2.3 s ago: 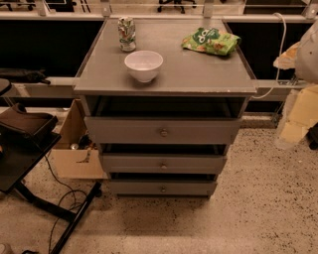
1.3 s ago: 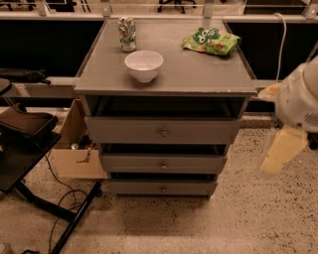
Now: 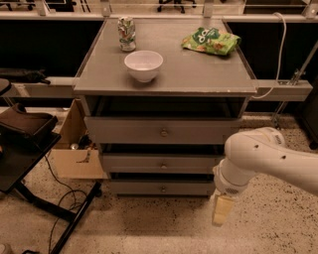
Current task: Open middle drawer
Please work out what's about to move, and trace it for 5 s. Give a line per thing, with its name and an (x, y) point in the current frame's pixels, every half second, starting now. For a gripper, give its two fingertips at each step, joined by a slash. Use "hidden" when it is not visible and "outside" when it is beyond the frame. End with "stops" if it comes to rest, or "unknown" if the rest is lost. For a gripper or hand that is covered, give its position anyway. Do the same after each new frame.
grey drawer with round knob: (163, 153) (163, 153) (163, 153) (163, 153) (163, 153) (163, 153) (163, 153) (163, 154) (163, 158) (163, 162) (163, 165)
robot gripper: (217, 224)/(215, 170) (216, 224)/(214, 171) (209, 218)/(208, 169) (202, 210)/(201, 166) (198, 202)/(196, 162) (194, 193)/(192, 158) (189, 189)/(188, 156) (187, 186)/(186, 157) (190, 182)/(190, 162) (194, 178)/(194, 167) (196, 179)/(195, 171)

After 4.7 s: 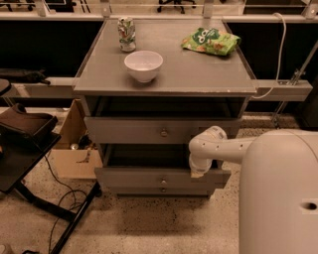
grey drawer with round knob: (163, 163) (163, 165) (163, 167) (163, 169) (163, 169) (163, 169) (163, 169) (163, 169) (163, 169) (163, 172) (163, 177)
robot gripper: (195, 177)/(195, 169) (196, 180)/(195, 172) (196, 183)/(196, 175) (197, 184)/(196, 176) (197, 184)/(196, 176) (198, 191)/(196, 172) (199, 202)/(196, 165) (199, 203)/(196, 166) (197, 205)/(196, 173) (197, 202)/(196, 183) (199, 203)/(198, 191)

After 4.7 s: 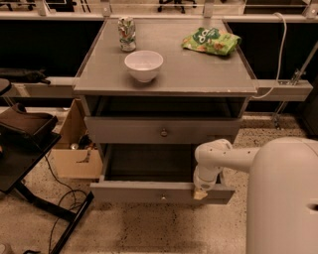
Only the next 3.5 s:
grey drawer with round knob: (163, 174) (163, 179) (163, 180) stops
robot gripper: (198, 199)/(197, 188) (199, 205)/(198, 192) (200, 207)/(199, 195) (201, 208)/(200, 197) (202, 209)/(201, 198) (202, 209)/(201, 198) (202, 209)/(201, 198) (201, 215)/(200, 190)

